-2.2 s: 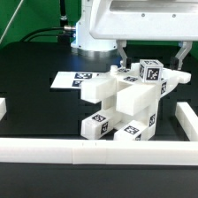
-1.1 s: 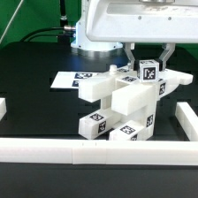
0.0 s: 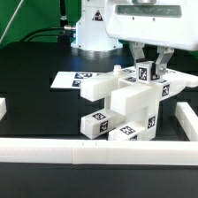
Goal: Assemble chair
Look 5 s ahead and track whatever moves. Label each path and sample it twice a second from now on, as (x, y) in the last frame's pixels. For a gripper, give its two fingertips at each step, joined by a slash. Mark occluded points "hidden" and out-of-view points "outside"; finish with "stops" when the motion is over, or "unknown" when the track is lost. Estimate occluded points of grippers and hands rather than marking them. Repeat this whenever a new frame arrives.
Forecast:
white cube nut: (148, 72) (150, 72) (150, 72) (151, 72) (150, 73) (150, 73) (150, 74) (151, 75) (153, 75) stops
white chair assembly: (132, 101) (132, 101) (132, 101) (132, 101) (132, 101) (133, 102) (135, 103) (137, 103) stops
gripper: (144, 70)/(156, 73) (131, 69)/(168, 73) (131, 70)/(172, 70) (131, 72)/(167, 71) (141, 72)/(156, 71) (141, 72)/(158, 72) (142, 72)/(160, 74) (143, 72)/(159, 75) (133, 71)/(170, 76) (133, 70)/(175, 72) (136, 72)/(175, 71)

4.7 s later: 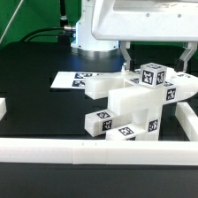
white cube nut: (153, 75) (154, 75) (154, 75) (152, 76) (149, 76) (150, 77) (151, 78) (152, 78) stops
gripper: (134, 71)/(175, 71) (135, 72)/(173, 71) (146, 73)/(164, 72) (145, 72)/(163, 72) (141, 73)/(160, 74) (142, 73)/(159, 75) (142, 73)/(160, 76) (134, 72)/(172, 75) (133, 71)/(173, 74) (128, 69)/(168, 73) (134, 70)/(177, 71)

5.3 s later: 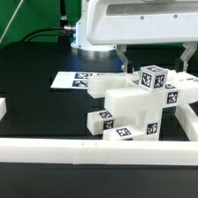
gripper: (133, 74)/(175, 72) (139, 77)/(173, 74) (144, 76)/(159, 75) (143, 75)/(160, 76) (143, 75)/(161, 77) (144, 75)/(160, 78) (148, 74)/(161, 79) (139, 72)/(175, 79) (133, 75)/(176, 77) (135, 77)/(178, 77) (140, 79)/(169, 78)

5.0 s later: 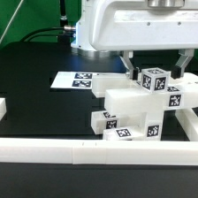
gripper: (140, 79)/(169, 78) (146, 79)/(163, 78) (143, 78)/(161, 80) (146, 78)/(163, 81) (152, 78)/(160, 81) (153, 78)/(164, 83) (147, 77)/(175, 84) (137, 78)/(177, 82) (133, 81)/(177, 82) (135, 83)/(168, 82) (142, 83)/(161, 83)

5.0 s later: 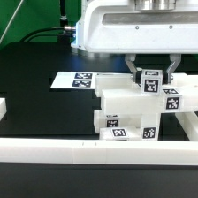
white cube nut: (152, 82) (155, 83) (155, 84) (155, 84) (155, 84) (155, 84) (155, 84) (155, 84) (152, 84) (148, 85) (145, 85)
white chair assembly: (144, 106) (150, 107) (151, 108) (151, 108) (151, 108) (151, 108) (151, 108) (151, 108) (148, 108) (145, 108) (142, 108)
gripper: (142, 83)/(161, 83) (150, 83)/(166, 85) (148, 83)/(168, 86) (141, 81)/(182, 84) (137, 80)/(183, 82) (134, 79)/(179, 80) (136, 78)/(181, 78) (135, 80)/(177, 77) (132, 82)/(167, 79) (142, 81)/(157, 80) (135, 81)/(154, 81)

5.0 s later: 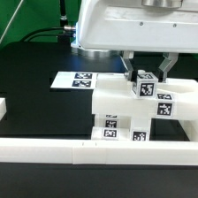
white chair assembly: (142, 108) (144, 108) (145, 108) (146, 107) stops
gripper: (135, 81)/(154, 81) (135, 80)/(154, 83) (134, 79)/(157, 83) (126, 55)/(171, 58) (123, 53)/(168, 55) (138, 54)/(175, 54) (143, 58)/(180, 58) (152, 70)/(185, 70) (140, 78)/(172, 78) (137, 80)/(168, 80) (135, 82)/(166, 83)

